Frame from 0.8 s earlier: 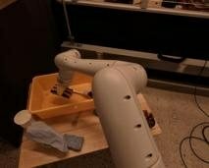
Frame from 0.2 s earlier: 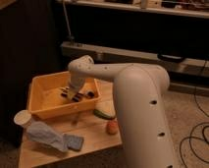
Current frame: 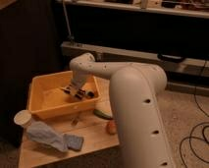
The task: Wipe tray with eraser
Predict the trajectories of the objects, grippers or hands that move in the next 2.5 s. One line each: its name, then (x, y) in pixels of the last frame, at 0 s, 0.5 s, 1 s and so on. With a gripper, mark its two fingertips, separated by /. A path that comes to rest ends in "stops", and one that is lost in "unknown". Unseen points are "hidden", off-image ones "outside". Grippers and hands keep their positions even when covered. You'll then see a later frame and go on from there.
black striped eraser: (74, 93) (70, 87) (62, 92) (66, 95) (73, 93) (79, 89)
robot's right gripper: (74, 91)/(75, 90) (70, 86)/(71, 85) (61, 90)/(61, 89) (63, 98)/(63, 97) (75, 93)/(76, 92) (76, 84)/(76, 83)

